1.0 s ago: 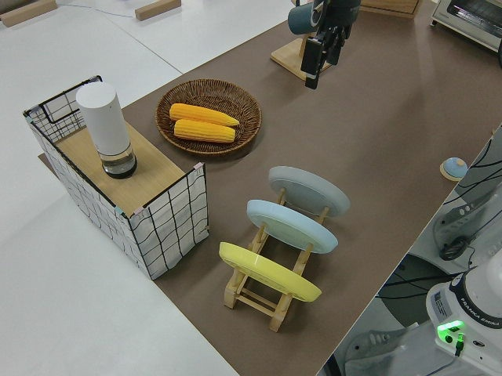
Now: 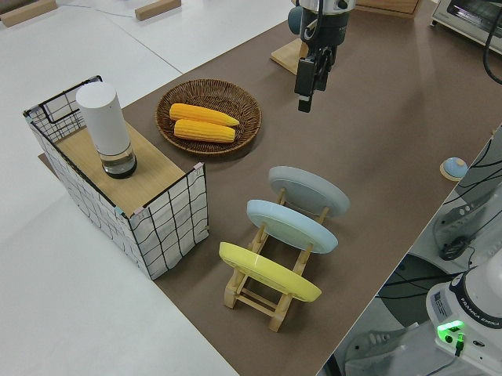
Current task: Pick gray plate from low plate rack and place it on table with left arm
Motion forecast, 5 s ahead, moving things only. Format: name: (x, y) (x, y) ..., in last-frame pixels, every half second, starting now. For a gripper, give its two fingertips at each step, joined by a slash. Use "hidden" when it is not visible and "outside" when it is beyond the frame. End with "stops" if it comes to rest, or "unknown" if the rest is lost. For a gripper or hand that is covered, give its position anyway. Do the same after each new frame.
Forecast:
gray plate: (309, 192) (309, 192) (309, 192) (310, 190) (316, 174) (322, 157) (335, 140) (342, 139) (345, 149) (347, 157) (347, 157)
black robot gripper: (304, 110)/(320, 89) (302, 148)/(319, 131) (301, 182)/(317, 169) (305, 189)/(310, 182) (312, 172)/(316, 166) (319, 154)/(323, 148) (332, 142)/(334, 136) (339, 147)/(340, 141) (343, 161)/(342, 156) (341, 168)/(339, 162) (321, 146)/(319, 138)

